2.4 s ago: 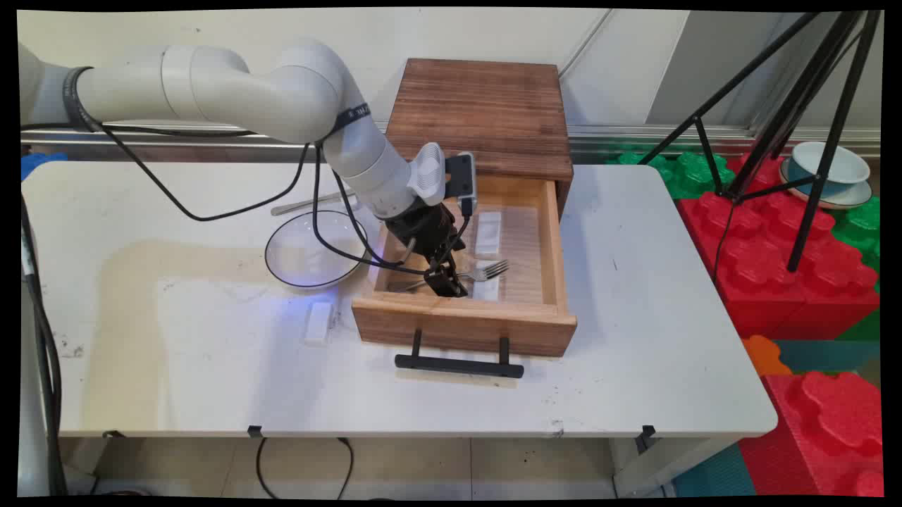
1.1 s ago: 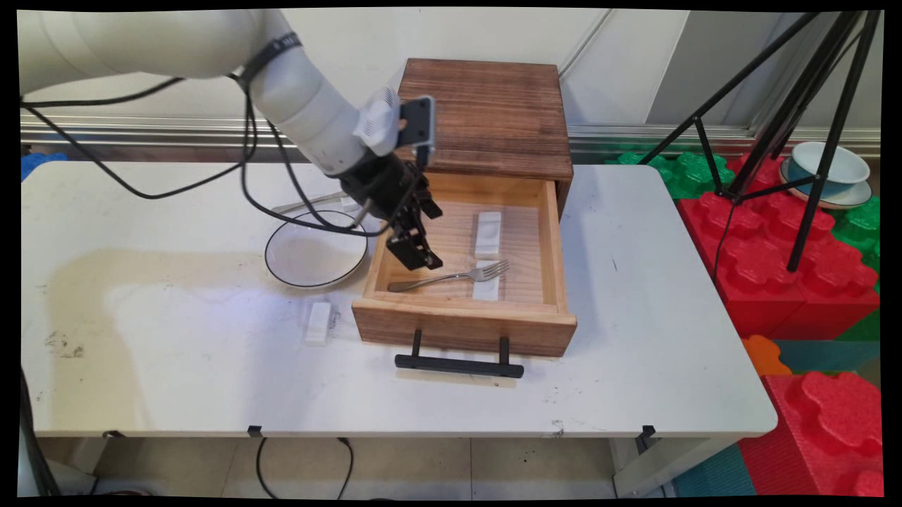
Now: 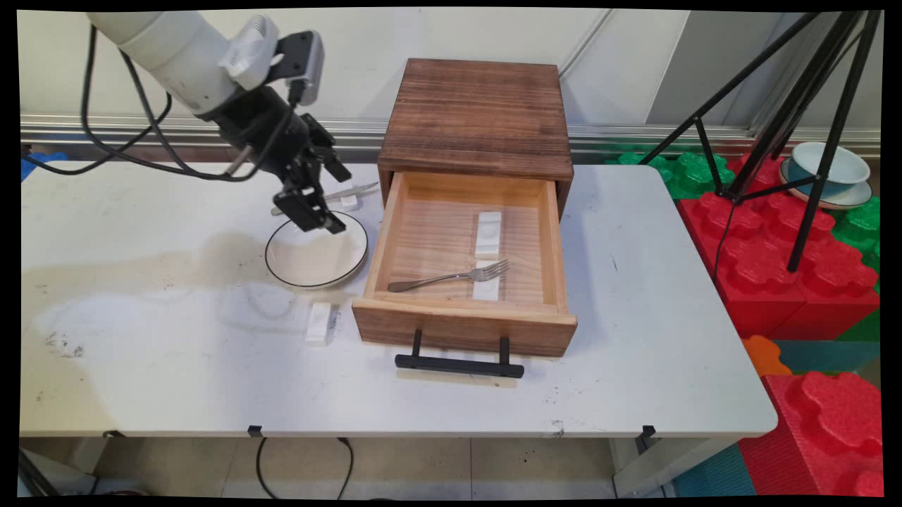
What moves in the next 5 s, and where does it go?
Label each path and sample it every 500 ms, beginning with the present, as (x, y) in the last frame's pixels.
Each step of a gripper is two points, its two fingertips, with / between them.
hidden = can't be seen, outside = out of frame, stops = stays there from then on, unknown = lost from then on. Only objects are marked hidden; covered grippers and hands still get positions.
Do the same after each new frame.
black robot gripper: (340, 228)/(347, 176) (312, 220)/(319, 170) (285, 211)/(291, 164) (270, 205)/(276, 160) (282, 202)/(286, 160) (295, 199)/(297, 159) (307, 201)/(310, 162) (313, 206)/(315, 169) (317, 210)/(319, 177) (321, 208)/(322, 190) (321, 204)/(321, 195)

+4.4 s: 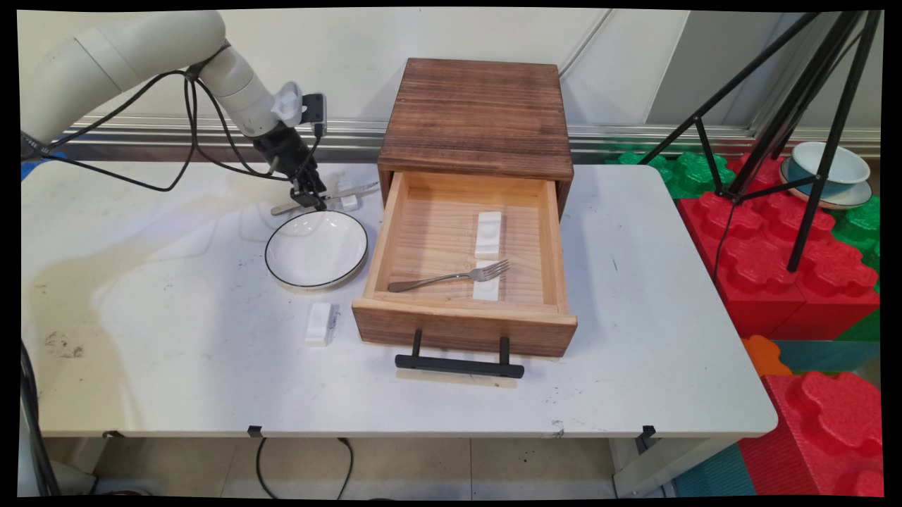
silver table knife: (324, 199) (324, 197) (321, 195) (313, 192) (300, 188) (296, 181) (293, 175) (314, 164) (345, 151) (393, 150) (443, 151)
black robot gripper: (321, 208)/(323, 189) (321, 204)/(321, 195) (318, 202)/(318, 193) (311, 199)/(311, 190) (297, 195)/(298, 186) (293, 189)/(295, 180) (289, 183)/(291, 174) (310, 173)/(313, 163) (340, 162)/(343, 151) (386, 162)/(389, 151) (435, 163)/(437, 152)

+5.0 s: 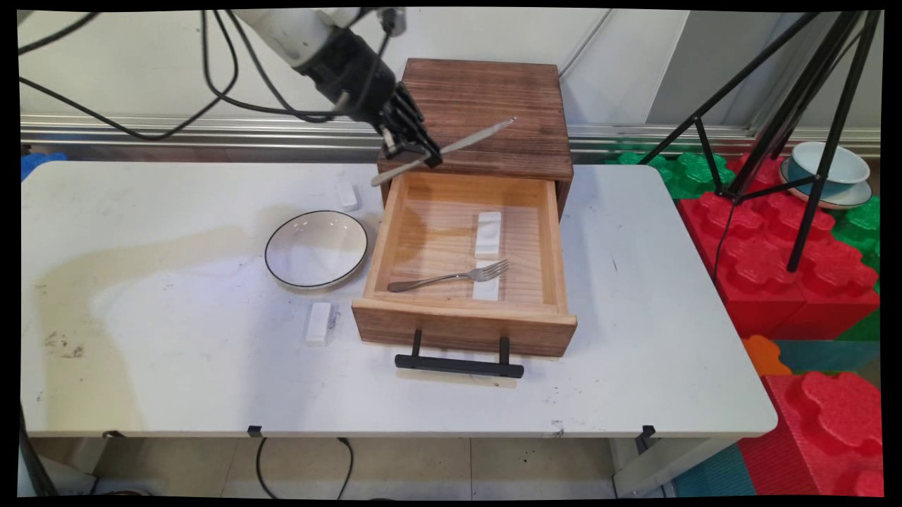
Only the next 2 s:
silver table knife: (443, 151) (464, 168) (470, 186) (471, 203) (467, 215)
black robot gripper: (435, 163)/(437, 152) (457, 180)/(458, 169) (462, 197)/(464, 187) (463, 214)/(465, 204) (461, 225)/(462, 215)

